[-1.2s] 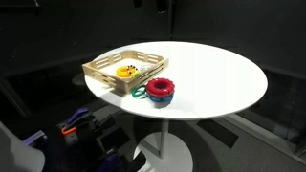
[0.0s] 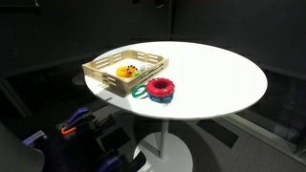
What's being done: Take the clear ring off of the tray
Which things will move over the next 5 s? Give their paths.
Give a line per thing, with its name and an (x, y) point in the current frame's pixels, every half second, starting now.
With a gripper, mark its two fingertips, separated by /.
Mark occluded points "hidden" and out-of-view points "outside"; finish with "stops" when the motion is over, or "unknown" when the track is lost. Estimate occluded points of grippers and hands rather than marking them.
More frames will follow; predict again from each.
clear ring with beads: (147, 70) (147, 70) (147, 70) (147, 70) (147, 70) (147, 70) (147, 70) (147, 70) (147, 70) (146, 69) (147, 64)
gripper: (159, 7)/(138, 6) (153, 16)/(134, 15) (145, 36)/(129, 33) (145, 45)/(130, 41) (145, 46)/(130, 42) (146, 53)/(132, 50) (146, 62)/(133, 58) (147, 67)/(134, 63) (147, 70)/(135, 66) (144, 70)/(139, 68) (144, 65)/(141, 64)

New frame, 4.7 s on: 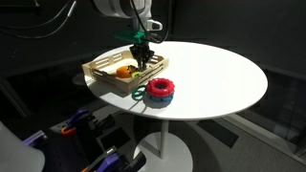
clear ring with beads: (146, 69) (148, 59) (154, 51) (170, 55) (177, 66) (177, 74) (177, 78) (177, 82) stops
gripper: (144, 69)/(140, 68) (144, 60)/(141, 58) (150, 53)/(147, 51) (167, 56)/(163, 55) (173, 67)/(169, 65) (174, 78)/(170, 76) (174, 83)/(169, 81) (179, 82)/(165, 76) (177, 68)/(160, 62) (169, 47)/(150, 42) (168, 21)/(148, 21)

